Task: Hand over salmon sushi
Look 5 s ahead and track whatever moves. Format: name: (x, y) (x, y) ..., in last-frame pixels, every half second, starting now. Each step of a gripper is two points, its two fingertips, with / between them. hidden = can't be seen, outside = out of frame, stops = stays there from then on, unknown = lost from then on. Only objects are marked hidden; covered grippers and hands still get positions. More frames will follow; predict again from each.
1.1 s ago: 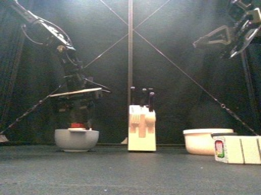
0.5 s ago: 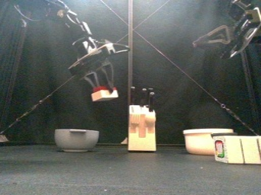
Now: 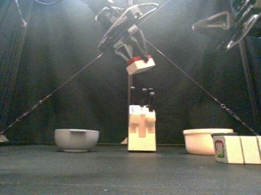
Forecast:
salmon sushi toy: (141, 65) (159, 76) (177, 86) (192, 97) (199, 106) (197, 107) (197, 83) (198, 67) (199, 55) (199, 53) (198, 53)
left gripper: (146, 61)/(131, 63) (165, 72)/(150, 74) (183, 82)/(168, 85) (199, 92)/(184, 96) (206, 102)/(190, 105) (204, 103)/(189, 106) (205, 78)/(189, 81) (205, 62)/(190, 67) (206, 49)/(190, 56) (205, 48)/(189, 55) (204, 48)/(188, 55)
right gripper: (192, 26)/(194, 29) (196, 40)/(196, 46) (199, 54)/(199, 63) (203, 68)/(202, 79) (208, 83)/(210, 93) (208, 85)/(210, 92) (206, 61)/(207, 67) (205, 47)/(207, 59) (206, 35)/(209, 55) (206, 36)/(207, 55) (206, 39)/(205, 56)

